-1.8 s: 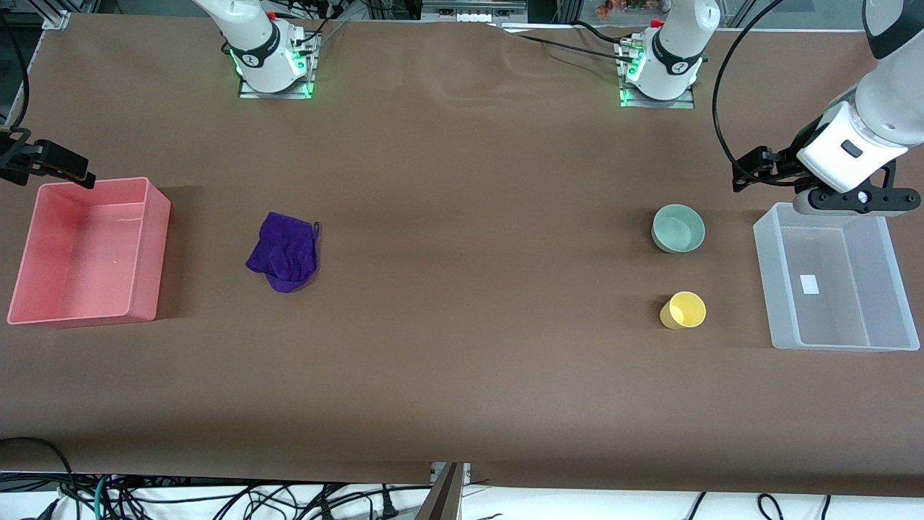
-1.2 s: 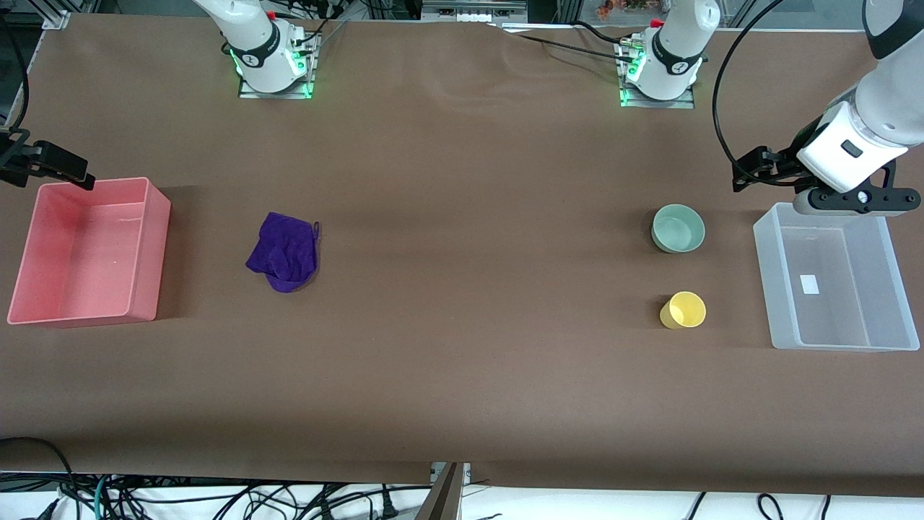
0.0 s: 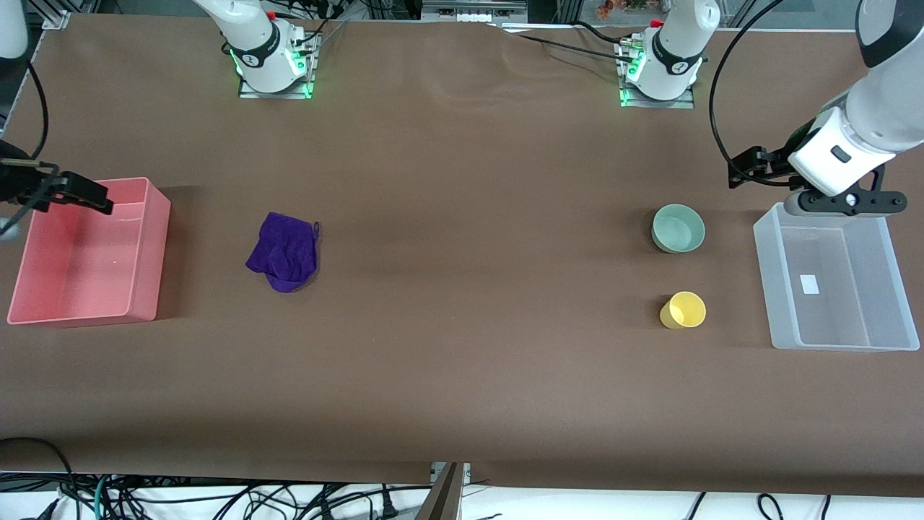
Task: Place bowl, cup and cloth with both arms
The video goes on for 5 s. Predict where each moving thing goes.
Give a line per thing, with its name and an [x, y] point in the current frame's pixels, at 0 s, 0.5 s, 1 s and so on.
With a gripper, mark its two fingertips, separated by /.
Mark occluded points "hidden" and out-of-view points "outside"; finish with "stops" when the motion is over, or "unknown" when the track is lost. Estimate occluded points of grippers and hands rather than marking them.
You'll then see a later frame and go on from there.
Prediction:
purple cloth: [284, 251] [284, 251] [284, 251] [284, 251] [284, 251] [284, 251] [285, 252] [278, 251] [233, 239] [141, 218] [85, 207]
pale green bowl: [677, 228] [677, 228] [677, 228] [677, 228] [677, 229] [681, 235] [727, 235] [782, 234] [824, 243] [816, 262] [816, 263]
robot's left gripper: [732, 182]/[786, 183] [707, 186]/[756, 192] [682, 208]/[720, 225] [683, 235]/[712, 261] [686, 244]/[700, 259] [693, 254]/[695, 255] [728, 254]/[729, 255] [802, 256]/[803, 257] [837, 268]/[838, 269] [825, 285]/[826, 286] [836, 282]/[850, 305]
robot's right gripper: [52, 206]/[110, 209] [125, 227]/[178, 223] [172, 246]/[218, 242] [199, 253]/[241, 251] [237, 252]/[275, 254] [260, 250]/[295, 252] [270, 251]/[294, 252] [277, 254]/[278, 254] [220, 237]/[221, 237] [104, 219]/[105, 219] [62, 209]/[63, 208]

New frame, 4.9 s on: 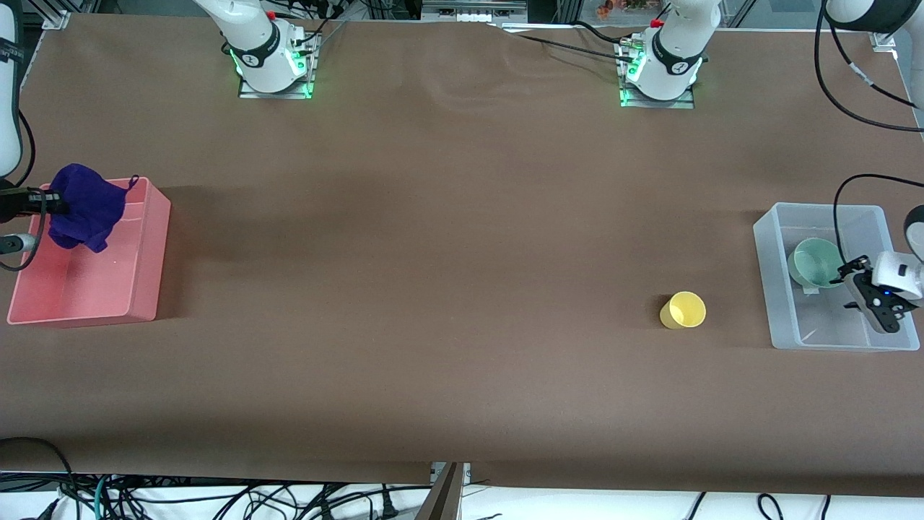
purple cloth: [87, 207] [75, 215] [98, 235] [110, 244] stops
yellow cup: [683, 311] [683, 311] [683, 311] [683, 311] [683, 311] [684, 307] [696, 292] [766, 263] [839, 259] [820, 264] [819, 260]
robot's left gripper: [832, 282]/[845, 303] [833, 262]/[858, 301] [746, 269]/[777, 300] [709, 289]/[745, 312] [689, 306]/[723, 324] [693, 311]/[701, 315] [702, 303]/[703, 303] [773, 266]/[774, 267] [855, 269]/[856, 270] [834, 274]/[835, 276] [834, 271]/[835, 272]
robot's right gripper: [64, 208]/[65, 208] [52, 217]/[54, 217] [66, 225]/[69, 225] [31, 233]/[67, 227] [4, 233]/[60, 219] [77, 211]/[134, 207] [63, 197]/[125, 192] [44, 187]/[107, 184] stops

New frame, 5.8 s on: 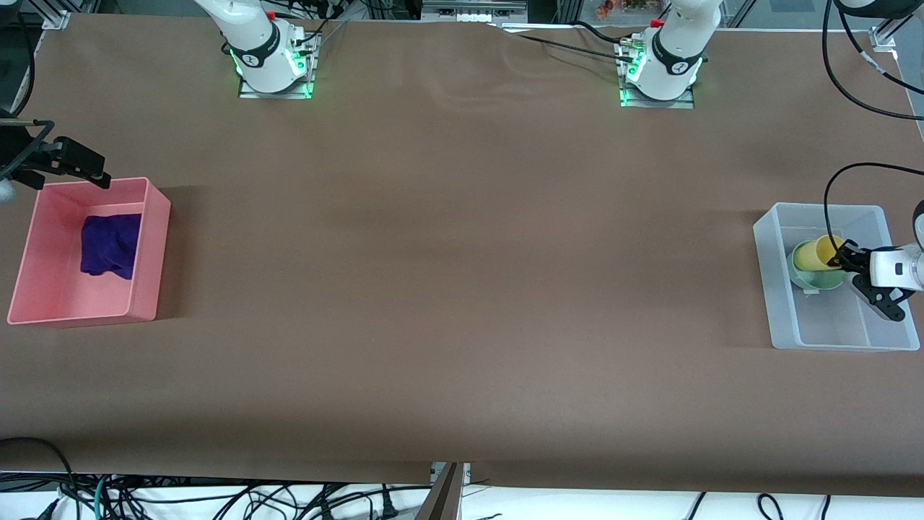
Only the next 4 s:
robot's left gripper: [830, 262]/[832, 264] [833, 254]/[857, 276] [841, 233]/[876, 265] [796, 215]/[842, 242] [757, 211]/[808, 229] [744, 201]/[800, 208] [738, 183]/[793, 188] [740, 188]/[794, 192] [741, 191]/[794, 195]

